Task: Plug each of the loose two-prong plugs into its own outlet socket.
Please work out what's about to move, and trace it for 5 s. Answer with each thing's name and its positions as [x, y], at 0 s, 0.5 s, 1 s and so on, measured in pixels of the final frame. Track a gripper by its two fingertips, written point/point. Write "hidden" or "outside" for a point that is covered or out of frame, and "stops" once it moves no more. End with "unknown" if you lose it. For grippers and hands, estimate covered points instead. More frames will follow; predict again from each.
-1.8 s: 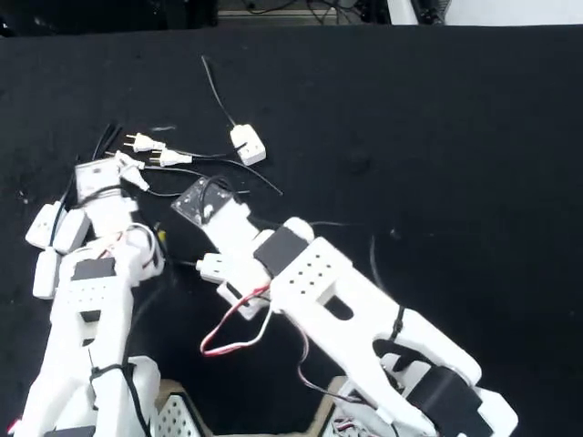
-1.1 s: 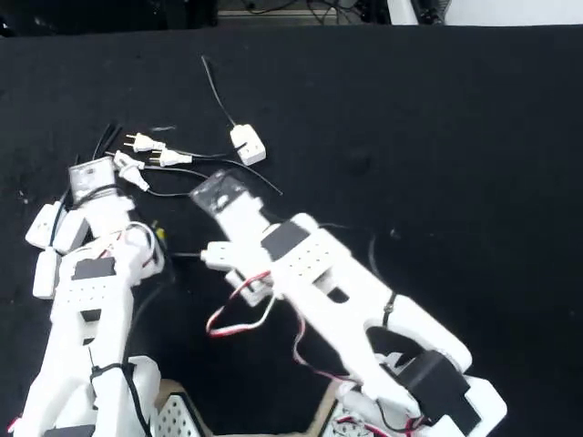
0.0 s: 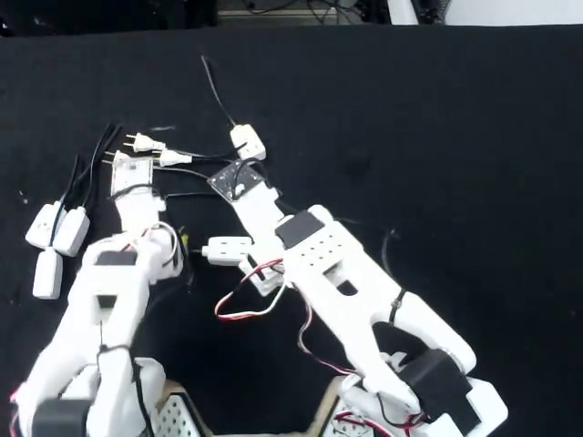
white outlet socket with black cord: [228, 251] [233, 254] [238, 256] [241, 264] [243, 271] stops
left gripper: [161, 239]/[184, 236] [173, 246]/[193, 245] [185, 254]/[202, 255] [188, 257]/[207, 258] [160, 264]/[180, 263] [123, 278]/[138, 274] [127, 280]/[142, 276] stops
right gripper: [261, 270]/[272, 259] [261, 270]/[272, 259] [261, 270]/[272, 259] [266, 259]/[278, 249] [270, 249]/[282, 239] [262, 253]/[274, 243] [253, 255]/[265, 245] stops

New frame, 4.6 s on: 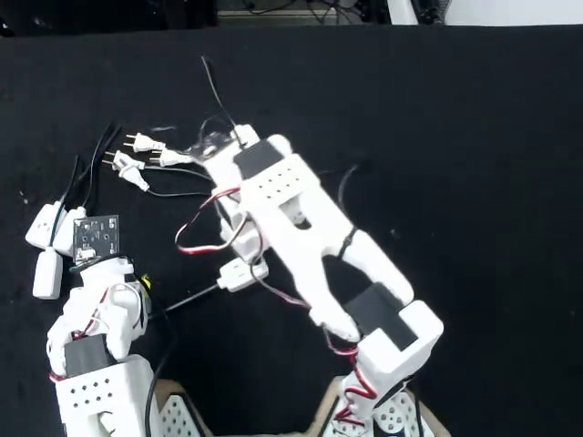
white two-prong plug with black cord: hidden hidden [252, 254] [261, 239] [270, 224] [274, 228] [275, 228] [266, 228] [258, 228] [241, 232] [223, 238]
left gripper: [131, 280]/[146, 277] [131, 280]/[146, 277] [131, 280]/[146, 277] [131, 280]/[146, 277] [131, 280]/[146, 277] [131, 280]/[146, 277] [131, 280]/[146, 277] [115, 265]/[137, 259] [98, 249]/[128, 241] [115, 240]/[148, 234] [141, 233]/[176, 229]
right gripper: [251, 255]/[262, 245] [248, 256]/[260, 246] [246, 258]/[258, 248] [257, 244]/[268, 233] [269, 230]/[278, 218] [268, 232]/[280, 222] [269, 232]/[281, 222] [261, 233]/[273, 223] [254, 235]/[265, 224] [237, 239]/[248, 228] [219, 244]/[230, 233]

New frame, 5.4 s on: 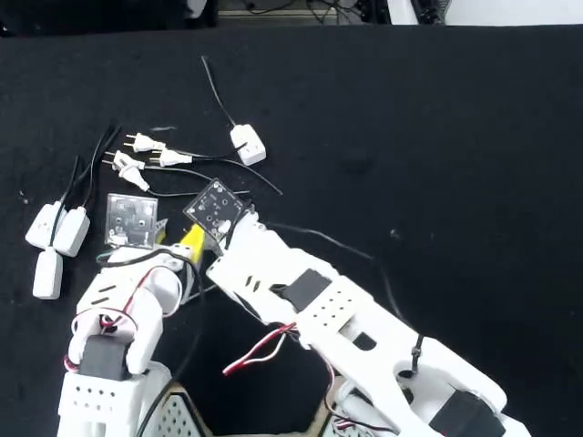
white two-prong plug with black cord: [208, 242] [206, 239] [205, 236] [208, 236] [222, 240] [236, 244] [248, 249] [259, 255] [258, 258] [253, 260] [249, 262]
left gripper: [161, 228]/[198, 225] [153, 228]/[189, 225] [148, 229]/[183, 227] [149, 234]/[183, 232] [149, 251]/[177, 250] [150, 267]/[171, 268] [153, 279]/[170, 279] [158, 286]/[173, 286] [151, 287]/[165, 286] [141, 286]/[155, 284] [133, 286]/[147, 282]
right gripper: [204, 249]/[215, 237] [203, 246]/[214, 234] [202, 244]/[213, 232] [205, 244]/[216, 232] [218, 248]/[229, 236] [231, 252]/[242, 241] [244, 257]/[254, 245] [257, 262]/[263, 249] [256, 265]/[261, 251] [251, 268]/[256, 253] [248, 269]/[251, 255]

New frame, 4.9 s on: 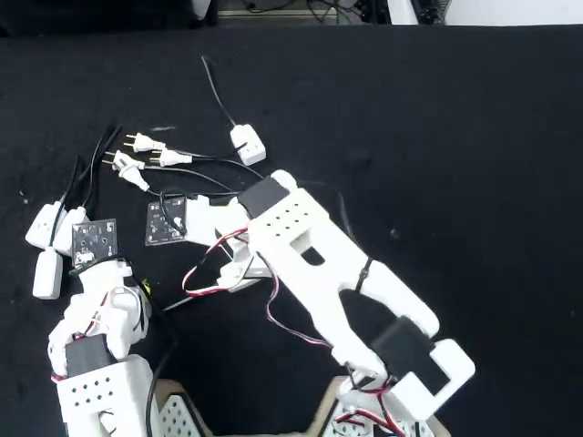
left gripper: [133, 286]/[147, 282] [133, 286]/[147, 282] [133, 286]/[147, 282] [133, 286]/[147, 282] [133, 286]/[147, 282] [133, 286]/[147, 282] [133, 286]/[147, 282] [133, 286]/[147, 282] [133, 286]/[147, 282] [133, 286]/[147, 282] [119, 284]/[132, 278]

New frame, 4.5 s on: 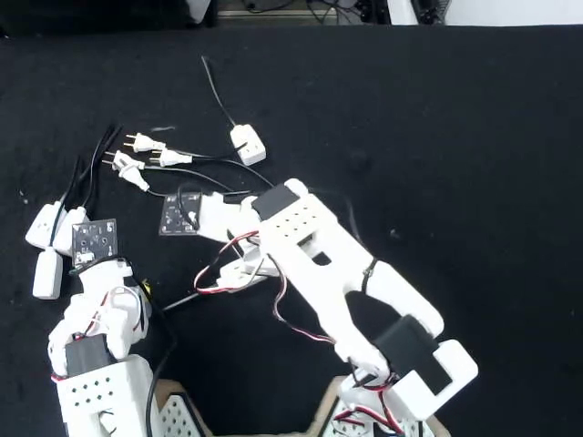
white outlet socket with black cord: [242, 272] [241, 273] [241, 276] [244, 277] [245, 271] [244, 261] [237, 246] [231, 243] [234, 242] [278, 185] [376, 138]
white two-prong plug with black cord: [255, 264] hidden hidden hidden hidden [271, 286] hidden hidden [261, 259] [289, 214] [366, 172]
left gripper: [133, 286]/[147, 282] [119, 284]/[132, 278] [105, 281]/[117, 275] [94, 280]/[107, 272] stops
right gripper: [254, 271]/[258, 257] [251, 277]/[252, 258] [249, 284]/[247, 261] [249, 290]/[244, 263] [251, 283]/[246, 258] [250, 274]/[245, 249] [246, 259]/[239, 234] [239, 263]/[232, 234] [240, 256]/[235, 229] [276, 195]/[286, 177] [366, 146]/[389, 137]

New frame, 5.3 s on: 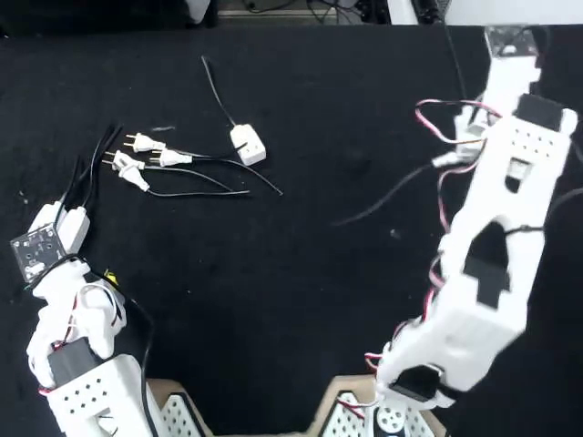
white outlet socket with black cord: [474, 133] [484, 149] [493, 165] [497, 171] stops
white two-prong plug with black cord: [450, 158] [463, 171] [476, 183] [481, 188] stops
left gripper: [96, 280]/[108, 272] [96, 280]/[108, 272] [96, 280]/[108, 272] [97, 279]/[109, 272] [98, 278]/[111, 270] [99, 278]/[112, 270] [99, 278]/[112, 270] [99, 278]/[112, 270] [89, 266]/[103, 259] [66, 249]/[84, 241] [56, 249]/[76, 239]
right gripper: [462, 137]/[486, 134] [471, 151]/[496, 147] [481, 164]/[506, 161] [483, 159]/[511, 158] [480, 143]/[513, 145] [401, 162]/[430, 157] [323, 180]/[346, 170] [283, 223]/[303, 211] [265, 253]/[282, 241] stops

